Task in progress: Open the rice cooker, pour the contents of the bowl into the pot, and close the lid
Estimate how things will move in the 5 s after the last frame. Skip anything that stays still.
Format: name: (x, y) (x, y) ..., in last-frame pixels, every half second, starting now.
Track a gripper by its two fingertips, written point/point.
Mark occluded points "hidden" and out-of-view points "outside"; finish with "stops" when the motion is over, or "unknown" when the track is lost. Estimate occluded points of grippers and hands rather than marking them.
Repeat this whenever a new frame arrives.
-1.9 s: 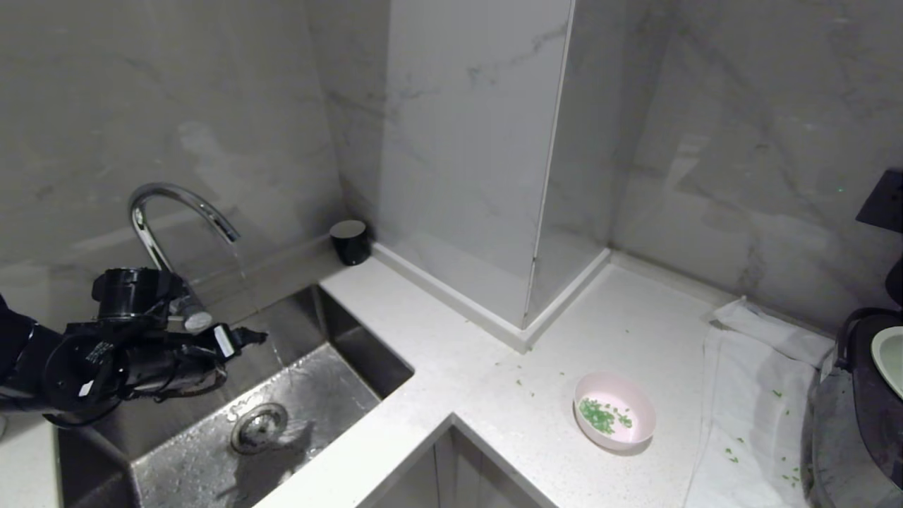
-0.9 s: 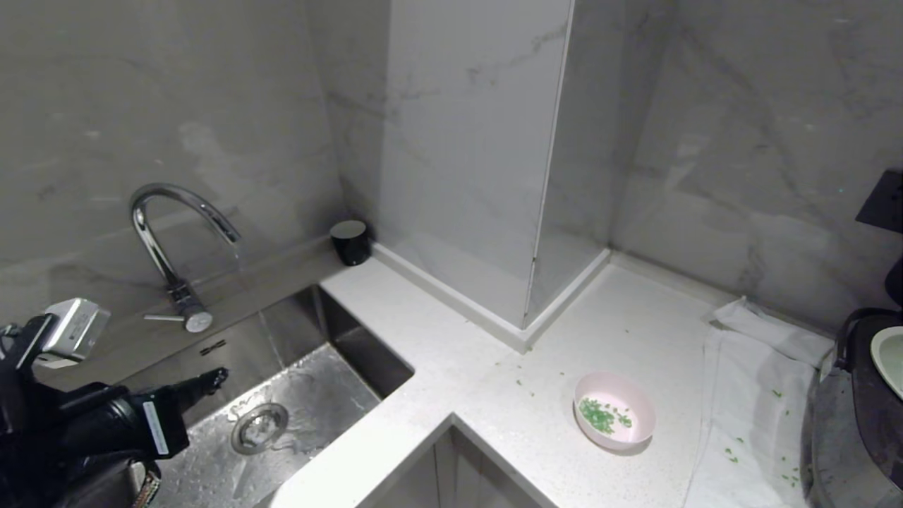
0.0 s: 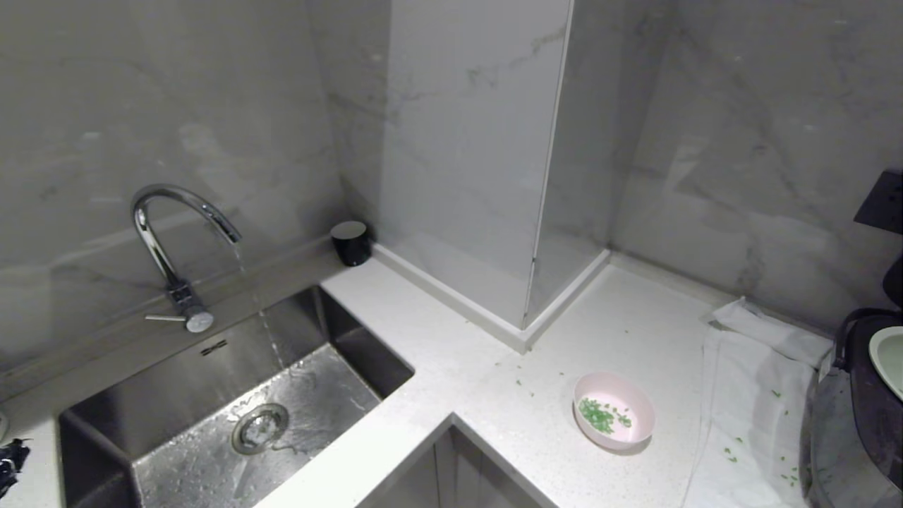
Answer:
robot's left gripper: (18, 457)/(21, 457) outside outside outside stops
robot's right gripper: outside outside outside outside outside (712, 377)/(713, 377) (667, 429)/(677, 430) (658, 421)/(700, 424) (631, 422)/(682, 426) (628, 419)/(673, 422) (646, 417)/(647, 417)

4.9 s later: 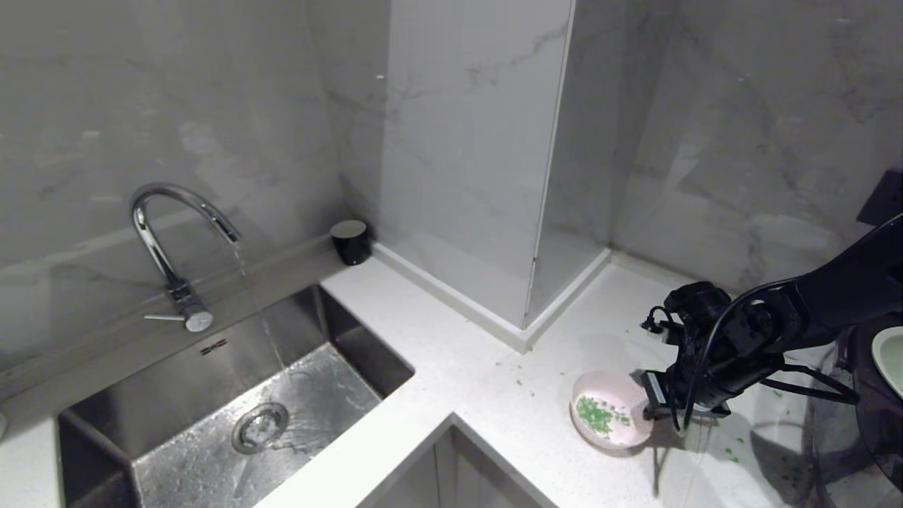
pink bowl with chopped greens: (611, 409) (594, 411) (575, 410) (546, 397) (512, 387) (484, 383) (461, 375) stops
robot's right gripper: (644, 418)/(651, 418) (636, 412)/(637, 412) (609, 401)/(610, 401) (580, 387)/(580, 387) (545, 381)/(546, 381) (516, 367)/(517, 367) (491, 363)/(492, 363) (479, 362)/(504, 364) (502, 346)/(548, 353) (584, 320)/(649, 331) (842, 283)/outside

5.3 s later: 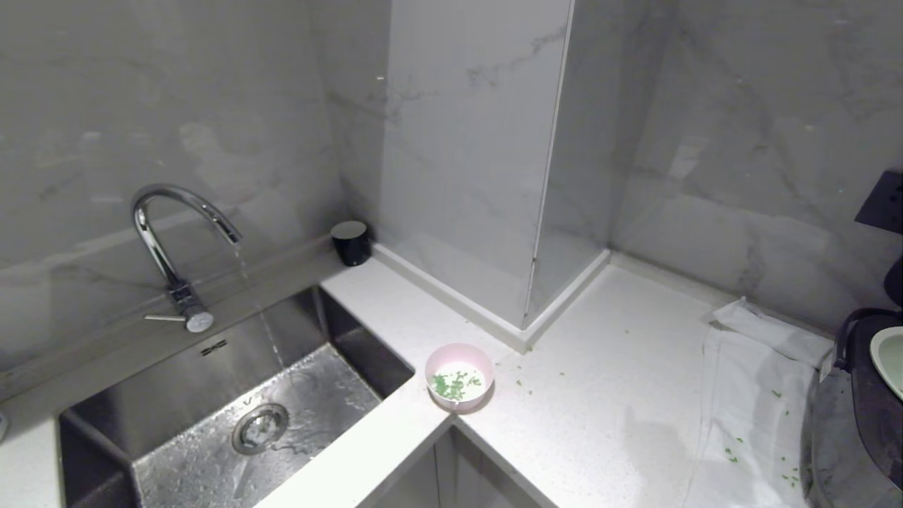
robot's left gripper: outside outside outside outside outside outside outside (110, 372)/(112, 373) (316, 299)/(318, 299) (426, 311)/(428, 311) (411, 332)/(442, 333)

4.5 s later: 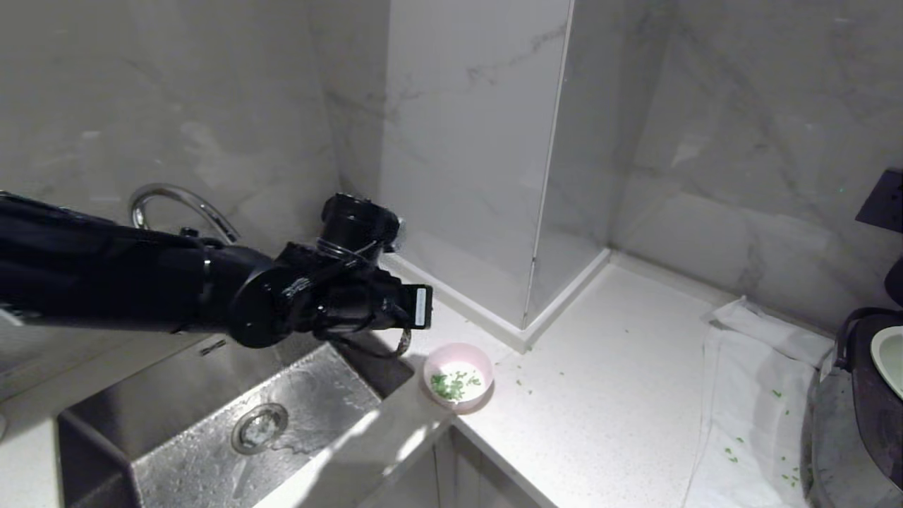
pink bowl with chopped greens: (460, 377) (460, 377) (460, 377) (460, 377) (460, 377) (456, 376) (437, 370) (417, 364) (369, 353) (315, 341) (285, 333)
robot's left gripper: (422, 310)/(424, 310) (413, 331)/(442, 332) (394, 351)/(440, 353) (401, 369)/(452, 373) (407, 374)/(453, 378) (428, 379)/(430, 379) (423, 377)/(426, 377) (394, 368)/(396, 367) (342, 365)/(345, 364) (284, 356)/(287, 355) (254, 349)/(257, 348)

